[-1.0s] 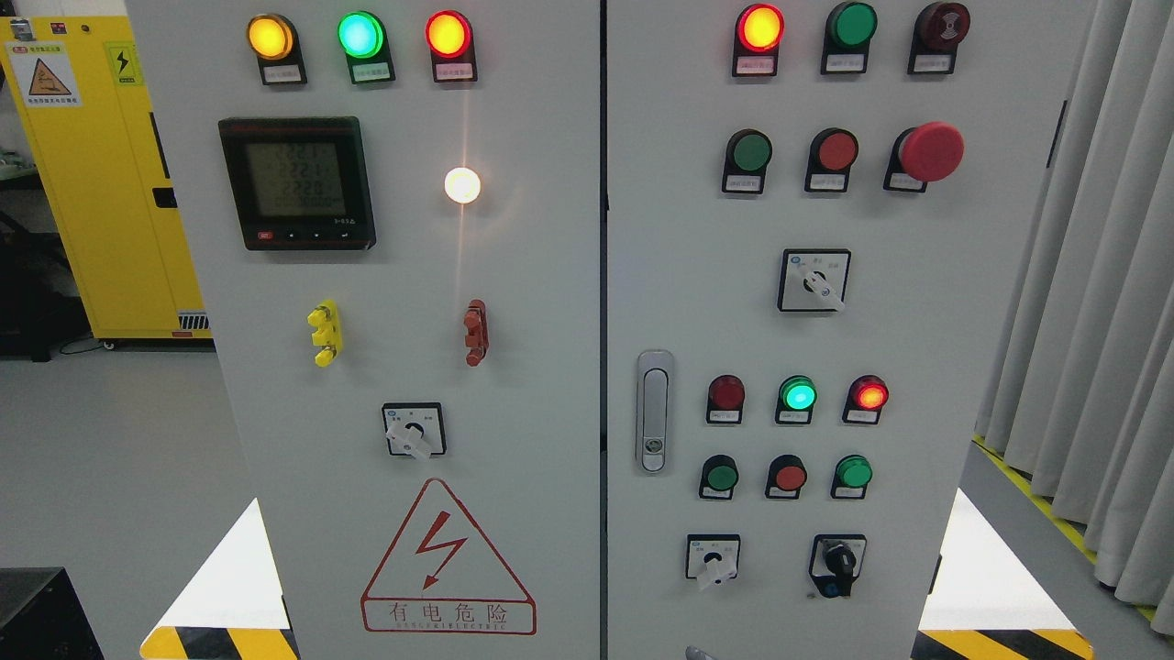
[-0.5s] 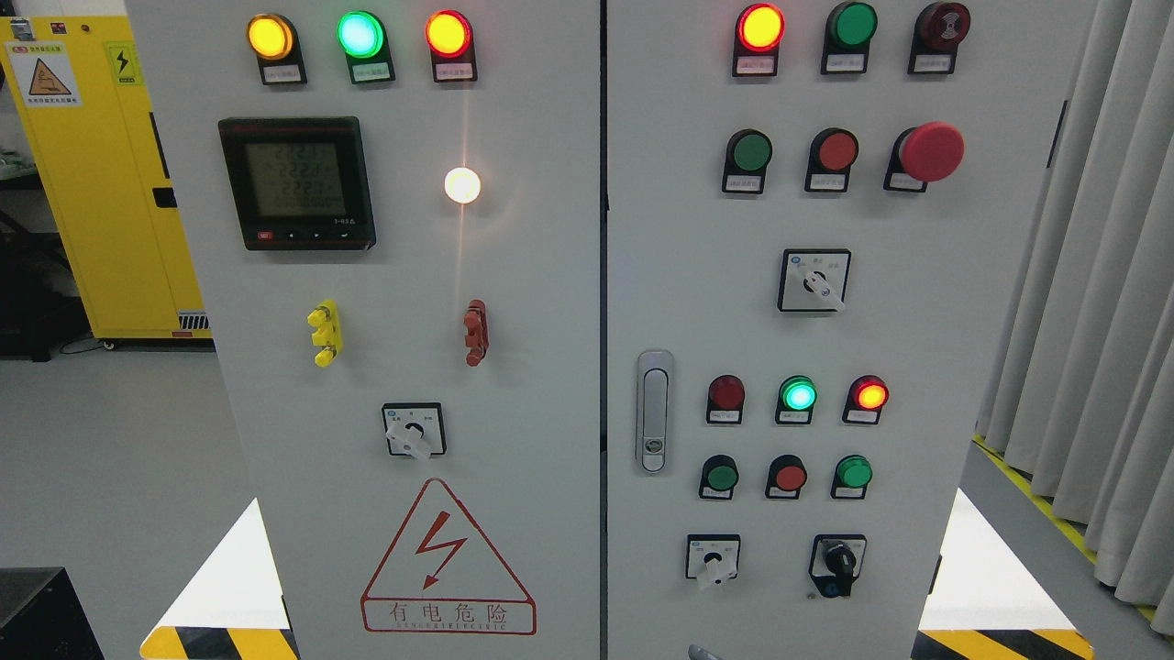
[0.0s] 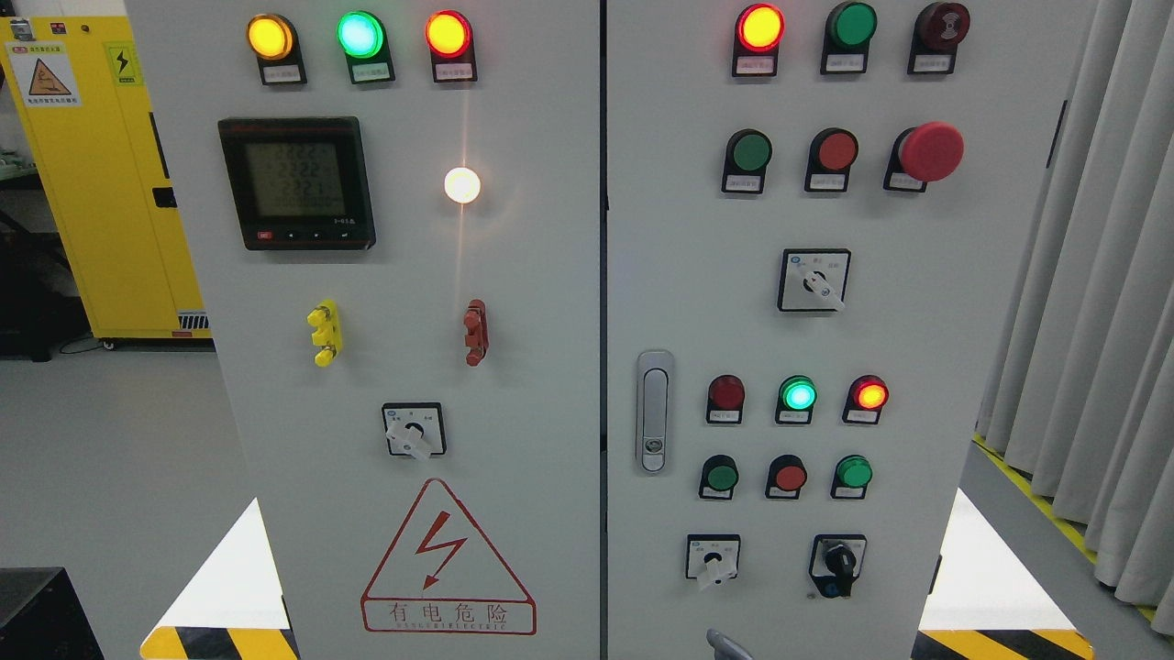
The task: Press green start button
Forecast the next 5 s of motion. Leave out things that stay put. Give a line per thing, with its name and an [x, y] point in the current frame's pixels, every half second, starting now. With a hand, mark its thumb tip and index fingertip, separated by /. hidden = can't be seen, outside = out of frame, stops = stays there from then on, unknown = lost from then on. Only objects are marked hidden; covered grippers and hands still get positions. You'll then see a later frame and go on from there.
grey robot hand: [706, 658]/[710, 634] [717, 658]/[733, 592] [718, 638]/[724, 538] [719, 596]/[718, 495] [721, 579]/[717, 485] [721, 569]/[717, 478] [722, 563]/[717, 475] [729, 561]/[725, 473] [719, 567]/[720, 476] [718, 590]/[745, 478] [743, 612]/[778, 499]

